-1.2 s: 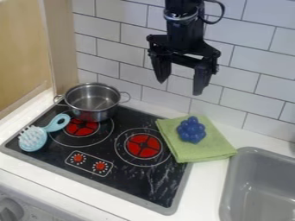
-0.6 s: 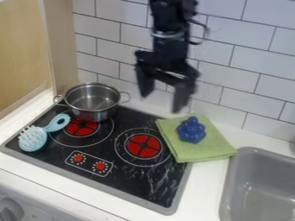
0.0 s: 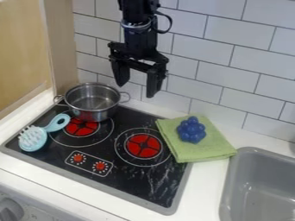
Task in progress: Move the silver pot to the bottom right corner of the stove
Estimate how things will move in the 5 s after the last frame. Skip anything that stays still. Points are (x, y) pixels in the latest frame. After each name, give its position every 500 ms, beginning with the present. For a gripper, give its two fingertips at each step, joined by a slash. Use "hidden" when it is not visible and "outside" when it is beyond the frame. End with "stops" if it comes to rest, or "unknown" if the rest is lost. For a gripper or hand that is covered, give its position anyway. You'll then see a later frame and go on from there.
silver pot: (92, 102) (92, 102) (92, 102) (92, 102) (91, 102) (89, 102) (87, 103) (88, 89) (92, 88) (101, 106) (111, 124)
black robot gripper: (121, 86)/(150, 97) (119, 97)/(147, 108) (111, 99)/(140, 109) (104, 101)/(132, 110) (100, 104)/(125, 112) (103, 110)/(119, 116) (106, 115)/(113, 119) (107, 100)/(114, 103) (112, 99)/(118, 103) (123, 120)/(130, 124) (134, 141)/(142, 146)

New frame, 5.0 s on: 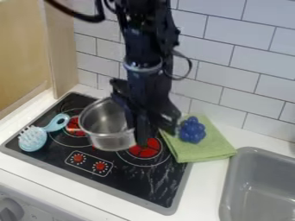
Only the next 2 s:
silver pot: (111, 124) (130, 148) (141, 167) (144, 175) (143, 177)
black robot gripper: (134, 141)/(142, 146) (152, 170)/(159, 175) (161, 193)/(167, 199) (157, 199)/(171, 214) (152, 192)/(177, 219)

